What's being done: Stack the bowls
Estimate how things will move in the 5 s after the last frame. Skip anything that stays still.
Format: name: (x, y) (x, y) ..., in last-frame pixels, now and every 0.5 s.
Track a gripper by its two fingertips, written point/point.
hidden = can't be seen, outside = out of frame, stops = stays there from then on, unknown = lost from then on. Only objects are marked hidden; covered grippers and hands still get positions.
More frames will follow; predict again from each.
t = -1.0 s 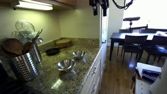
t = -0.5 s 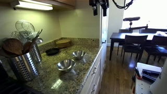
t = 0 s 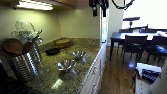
stainless steel bowl: (66, 66) (66, 66) (66, 66) (66, 66) (66, 66) (66, 66) (66, 66) (66, 66) (66, 65) (65, 64) (64, 62)
gripper: (104, 17)/(95, 16) (96, 28)/(86, 28) (88, 41)/(78, 41) (82, 52)/(72, 54) (80, 56)/(71, 59) (79, 59)/(69, 62) (77, 59)/(68, 62) (77, 61)/(67, 64) (75, 62)/(69, 65) (72, 62)/(70, 63) (71, 60)/(70, 60)

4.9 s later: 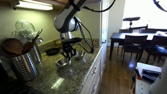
stainless steel bowl: (64, 63) (65, 60) (66, 58) (66, 56) (68, 52) (73, 50) (77, 52) (79, 52) (79, 53) (78, 54) (77, 55)
gripper: (71, 61)/(70, 61) (72, 57)/(72, 57) (73, 55)/(72, 56) (72, 53)/(72, 53) (74, 48)/(73, 48) (79, 47)/(79, 47) (84, 49)/(83, 50) (86, 49)/(85, 50) (86, 49)/(85, 49) (84, 51)/(83, 51) (84, 53)/(83, 53)

